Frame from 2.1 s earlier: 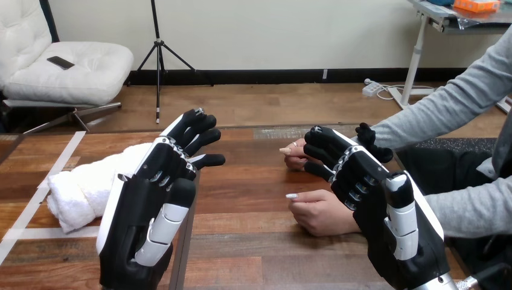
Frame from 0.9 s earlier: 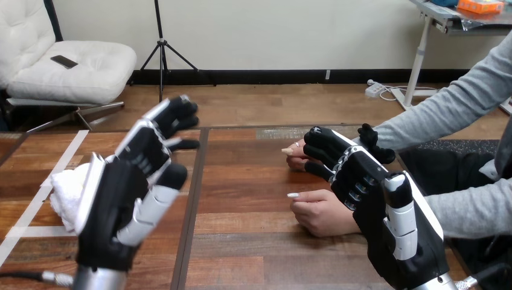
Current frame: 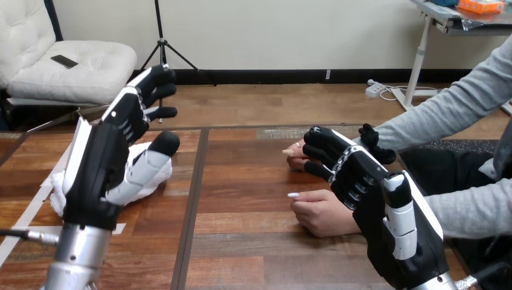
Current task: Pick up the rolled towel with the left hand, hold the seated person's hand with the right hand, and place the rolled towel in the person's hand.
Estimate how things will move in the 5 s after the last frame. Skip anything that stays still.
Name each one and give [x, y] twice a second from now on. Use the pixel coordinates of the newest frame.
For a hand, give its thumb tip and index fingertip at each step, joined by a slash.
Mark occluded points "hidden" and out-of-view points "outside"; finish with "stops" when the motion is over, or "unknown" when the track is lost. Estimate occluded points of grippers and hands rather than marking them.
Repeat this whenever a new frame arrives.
left robot hand: [171, 136]/[167, 68] [177, 116]/[166, 54] [190, 103]/[166, 43] [192, 114]/[157, 54] [194, 129]/[153, 68] [194, 141]/[153, 80] [188, 150]/[149, 87] [180, 153]/[139, 92] [171, 157]/[129, 96] [165, 161]/[123, 101] [163, 166]/[121, 108]
right robot hand: [394, 179]/[313, 130] [394, 176]/[314, 127] [396, 174]/[317, 125] [397, 173]/[318, 124] [396, 172]/[317, 123] [396, 169]/[315, 120] stops

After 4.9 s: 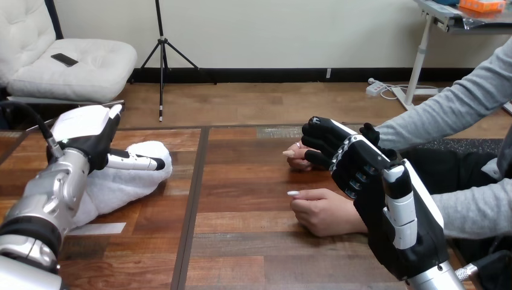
left robot hand: [163, 165]/[122, 106] [161, 169]/[120, 118] [163, 175]/[122, 133] [157, 187]/[114, 151] [156, 189]/[115, 148] [154, 189]/[113, 145] [154, 190]/[113, 144] [156, 191]/[115, 145] [158, 191]/[118, 146] [160, 192]/[122, 147] [165, 194]/[127, 148]
right robot hand: [394, 169]/[313, 120] [394, 169]/[313, 120] [394, 169]/[313, 120] [394, 169]/[313, 120] [395, 169]/[314, 120] [397, 169]/[314, 119] [398, 169]/[314, 119] [401, 169]/[315, 118] [406, 170]/[317, 116] [412, 170]/[318, 115] [420, 171]/[321, 112]

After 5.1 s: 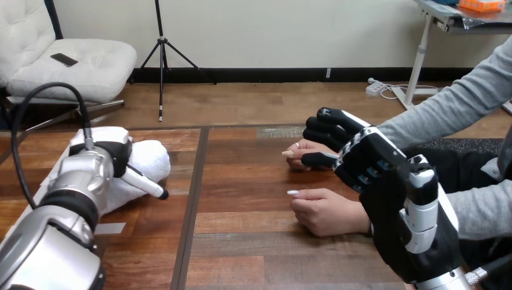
left robot hand: [166, 195]/[128, 149] [173, 197]/[134, 149] [172, 192]/[130, 149] [173, 191]/[129, 150] [172, 189]/[127, 150] [170, 191]/[125, 151] [155, 194]/[110, 152] [137, 189]/[100, 150] [123, 182]/[96, 148] [117, 181]/[96, 147] [117, 179]/[96, 147]
right robot hand: [422, 171]/[322, 111] [435, 176]/[328, 106] [436, 180]/[330, 108] [437, 182]/[330, 110] [437, 183]/[331, 110] [440, 183]/[334, 109] [453, 185]/[338, 107] [462, 185]/[341, 103] [466, 184]/[342, 103] [470, 184]/[344, 103] [477, 184]/[350, 102]

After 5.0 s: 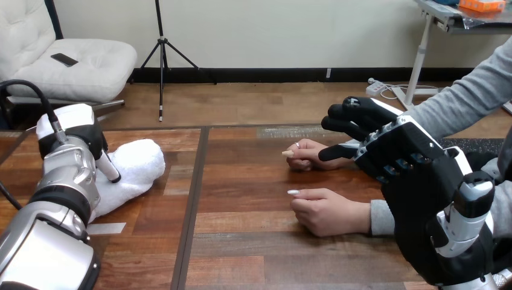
rolled white towel: [106, 183] [106, 183] [106, 183] [106, 183] [106, 183] [106, 183] [107, 183] [108, 183] [111, 178] [114, 171] [118, 165]
left robot hand: [117, 179]/[96, 147] [118, 186]/[98, 151] [128, 187]/[100, 151] [142, 178]/[99, 148] [149, 172]/[99, 147] [151, 169]/[100, 145] [153, 167]/[101, 143] [155, 165]/[102, 141] [167, 158]/[119, 131] [183, 148]/[140, 120] [198, 139]/[161, 109]
right robot hand: [477, 184]/[350, 102] [482, 183]/[352, 100] [482, 183]/[352, 100] [476, 184]/[350, 101] [474, 184]/[349, 102] [473, 184]/[349, 102] [473, 184]/[350, 101] [472, 184]/[350, 101] [469, 183]/[349, 100] [464, 180]/[348, 100] [460, 178]/[347, 99]

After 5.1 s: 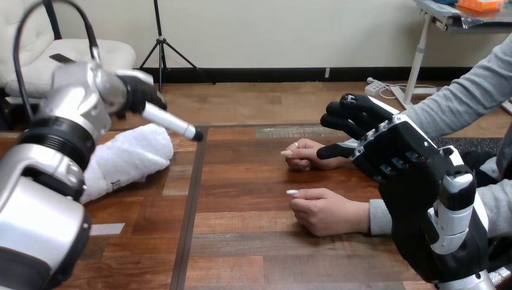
rolled white towel: [118, 163] [119, 160] [117, 158] [115, 157] stops
left robot hand: [201, 137]/[165, 107] [197, 116]/[159, 75] [189, 103]/[149, 53] [180, 92]/[137, 34] [177, 101]/[132, 39] [178, 122]/[131, 69] [176, 137]/[126, 92] [172, 143]/[121, 106] [170, 148]/[117, 116] [170, 153]/[117, 122] [169, 156]/[116, 128]

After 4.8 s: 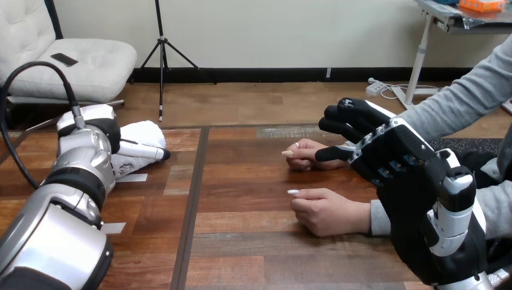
rolled white towel: [112, 155] [112, 155] [112, 155] [112, 155] [113, 155] [115, 155] [117, 154] [120, 154] [122, 153] [133, 153] [140, 154]
left robot hand: [169, 155]/[117, 126] [169, 157]/[116, 131] [172, 159]/[118, 138] [177, 157]/[120, 144] [179, 157]/[123, 146] [180, 157]/[126, 149] [184, 157]/[131, 149] [188, 158]/[136, 150] [192, 159]/[142, 150] [219, 176]/[178, 169] [224, 187]/[184, 175]
right robot hand: [459, 179]/[344, 103] [461, 179]/[345, 103] [465, 181]/[346, 104] [470, 187]/[348, 106] [471, 188]/[349, 107] [471, 190]/[350, 109] [468, 190]/[350, 109] [465, 189]/[349, 109] [462, 189]/[348, 109] [460, 188]/[346, 110] [457, 189]/[346, 111]

